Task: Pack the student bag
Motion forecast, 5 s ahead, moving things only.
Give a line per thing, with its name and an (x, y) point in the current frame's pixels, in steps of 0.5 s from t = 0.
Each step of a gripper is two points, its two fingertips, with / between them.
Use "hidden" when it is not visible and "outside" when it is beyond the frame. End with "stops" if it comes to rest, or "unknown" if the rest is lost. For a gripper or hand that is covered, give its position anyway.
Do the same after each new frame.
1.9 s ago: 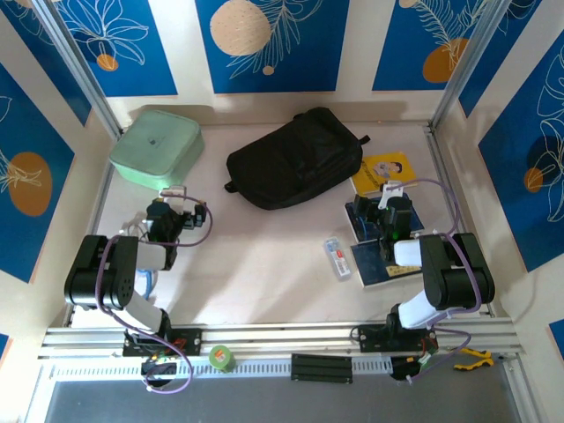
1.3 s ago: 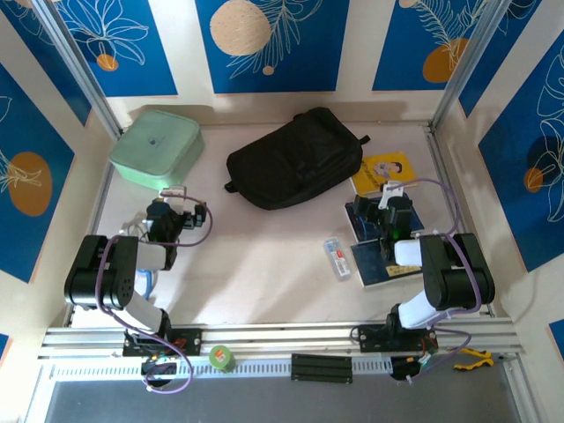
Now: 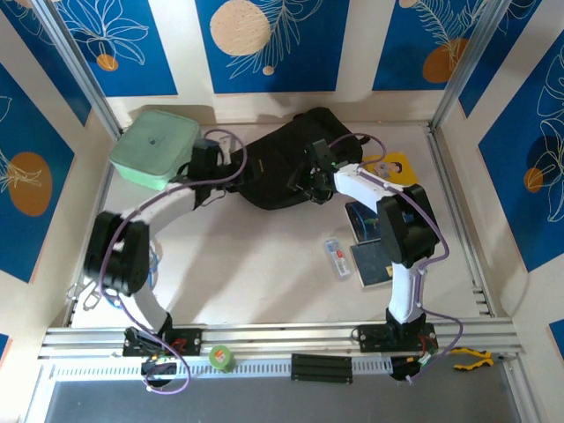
black backpack: (294, 159) (281, 172) (269, 183) (273, 186) stops
robot's left gripper: (239, 171)/(259, 167) (255, 197)/(272, 194) (260, 235)/(277, 234) (273, 220)/(287, 218) (282, 222)/(291, 220) (289, 224)/(296, 222) (292, 222)/(299, 222) (294, 228)/(300, 228) (297, 227)/(297, 228) (295, 224)/(295, 224) (291, 223)/(291, 223)
robot's right gripper: (296, 187)/(311, 196) (295, 198)/(303, 202) (298, 217)/(307, 220) (298, 220)/(309, 224) (303, 224)/(308, 226) (303, 227)/(307, 230) (306, 213)/(313, 218) (308, 213)/(314, 219) (310, 211)/(315, 216) (310, 209)/(317, 216) (306, 205)/(311, 210)

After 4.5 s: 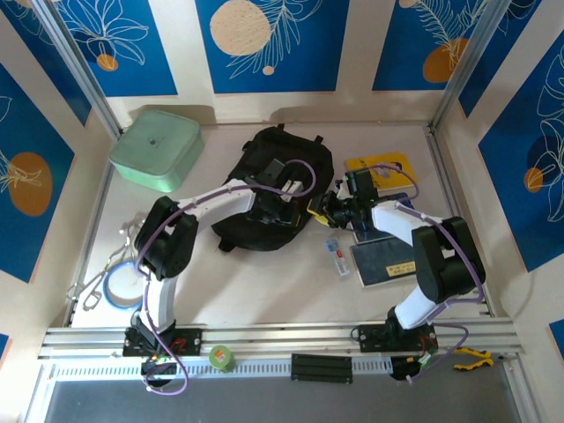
black backpack: (274, 188) (271, 189) (272, 183) (280, 176) (292, 175) (299, 179) (299, 179) (292, 177) (266, 175) (254, 181) (255, 181)
robot's left gripper: (295, 224)/(295, 224) (290, 223)/(291, 223) (271, 229)/(272, 229) (253, 227)/(254, 227) (295, 222)/(295, 222) (312, 228)/(313, 228) (304, 230)/(304, 230) (266, 233)/(266, 233) (288, 236)/(288, 236) (293, 233)/(294, 234) (292, 234)/(293, 234)
robot's right gripper: (310, 209)/(317, 216) (306, 205)/(311, 210) (307, 202)/(308, 202) (314, 187)/(315, 188) (331, 181)/(342, 194) (329, 208)/(340, 223) (327, 217)/(330, 221) (325, 213)/(327, 215) (310, 189)/(314, 193) (317, 198)/(330, 214) (304, 210)/(315, 226)

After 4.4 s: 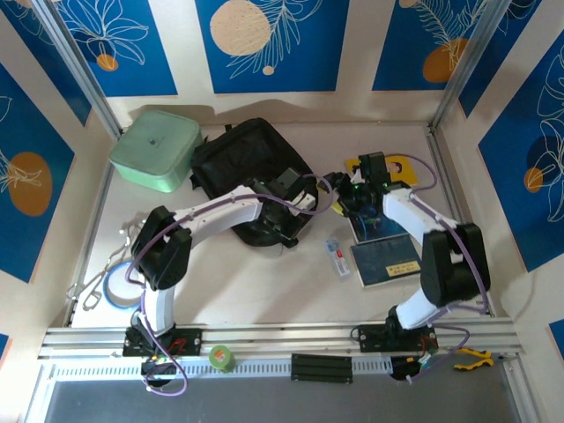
black backpack: (254, 181) (255, 181) (256, 181) (257, 181) (257, 181) (257, 181) (254, 181) (248, 181) (246, 182) (241, 189) (237, 194)
robot's left gripper: (294, 233)/(294, 233) (293, 234)/(293, 234) (283, 235)/(284, 236) (257, 242)/(257, 242) (243, 236)/(243, 236) (229, 221)/(229, 221) (221, 211)/(222, 211) (194, 189)/(216, 188) (229, 186)/(254, 181) (231, 217)/(257, 212) (219, 219)/(247, 215)
robot's right gripper: (319, 189)/(332, 205) (306, 207)/(319, 225) (308, 212)/(311, 216) (311, 213)/(314, 217) (312, 213)/(313, 215) (312, 213)/(313, 215) (306, 211)/(307, 213) (270, 221)/(278, 226) (312, 193)/(327, 203) (347, 201)/(362, 213) (350, 199)/(364, 210)

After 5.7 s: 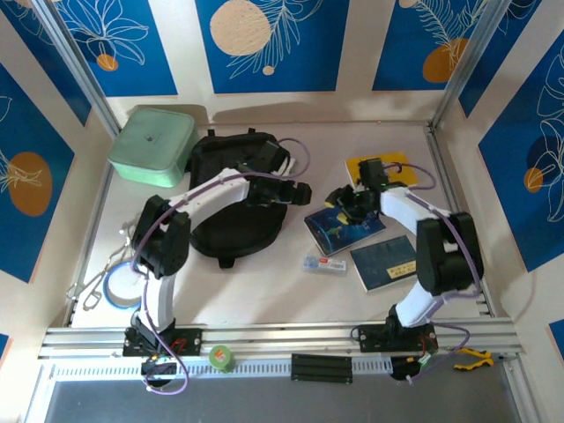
blue Little Prince book: (345, 225) (345, 225) (343, 224) (342, 224) (339, 223) (336, 220) (330, 206) (308, 180) (288, 181) (280, 170) (259, 158)
robot's left gripper: (283, 198)/(307, 201) (312, 216)/(326, 219) (325, 231)/(331, 233) (324, 233)/(326, 234) (324, 233)/(325, 234) (322, 232)/(327, 234) (297, 192)/(315, 193) (265, 182)/(284, 174) (275, 175)/(280, 171) (266, 164)/(267, 163) (243, 154)/(245, 152)
robot's right gripper: (329, 205)/(339, 216) (358, 232)/(366, 244) (356, 235)/(362, 244) (357, 228)/(360, 234) (354, 228)/(357, 231) (355, 227)/(355, 227) (347, 206)/(347, 207) (325, 175)/(326, 175) (311, 177)/(311, 177) (312, 173)/(320, 186) (284, 170)/(288, 194)

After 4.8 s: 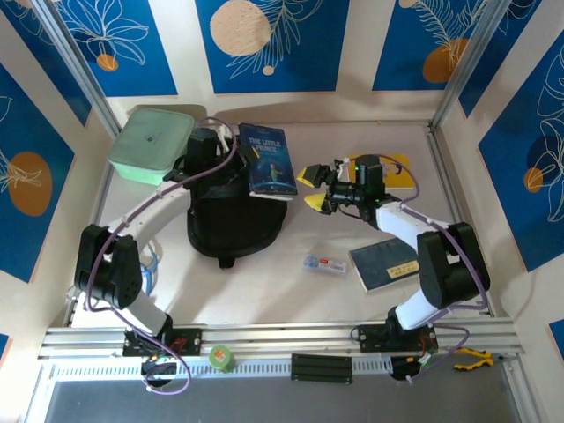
black backpack: (236, 194) (236, 194) (236, 194) (236, 194) (238, 193) (247, 185) (251, 179) stops
blue Little Prince book: (268, 161) (246, 154) (238, 153) (255, 166) (291, 161) (312, 167) (332, 172) (335, 179) (338, 180) stops
robot's left gripper: (255, 157)/(256, 155) (234, 154)/(235, 152) (231, 154)/(232, 152) (227, 172)/(236, 159) (241, 217)/(258, 208) (277, 213)/(290, 203) (274, 204)/(293, 200) (259, 208)/(273, 222) (262, 220)/(269, 230) (264, 222)/(270, 231) (266, 223)/(271, 233)
robot's right gripper: (299, 178)/(306, 197) (273, 172)/(273, 198) (262, 162)/(259, 179) (271, 174)/(271, 176) (304, 169)/(305, 171) (328, 178)/(329, 180) (348, 181)/(348, 183) (349, 189)/(350, 190) stops

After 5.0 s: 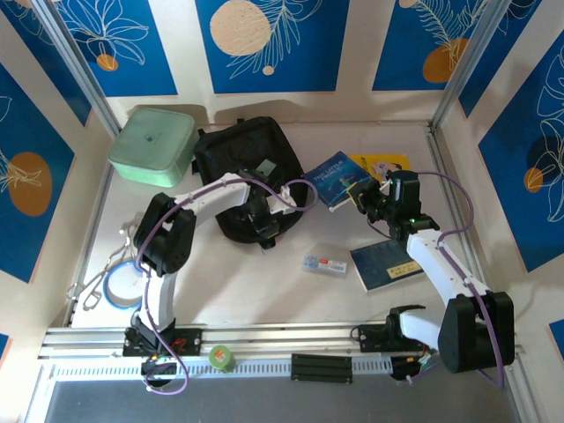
black backpack: (251, 179) (252, 179) (261, 179) (262, 184) (266, 186) (265, 186) (263, 183) (263, 182) (265, 185) (263, 196) (263, 196)
blue Little Prince book: (340, 181) (349, 181) (360, 190) (318, 195) (298, 190) (278, 185) (263, 176) hidden (256, 179) hidden hidden
robot's left gripper: (266, 223)/(271, 233) (269, 218)/(269, 219) (268, 184)/(269, 185) (272, 157)/(272, 158) (276, 158)/(277, 159) (277, 158)/(278, 159) (278, 159)/(278, 160) (276, 163)/(276, 163) (265, 169)/(266, 169) (247, 187)/(258, 199) (241, 175)/(267, 192)
robot's right gripper: (351, 190)/(352, 191) (359, 191)/(359, 193) (373, 198)/(374, 201) (342, 198)/(343, 200) (315, 194)/(316, 196) (293, 191)/(294, 193) (279, 182)/(280, 183) (267, 182)/(269, 185) (279, 184)/(288, 195) (347, 201)/(360, 218) (381, 238)/(394, 261)

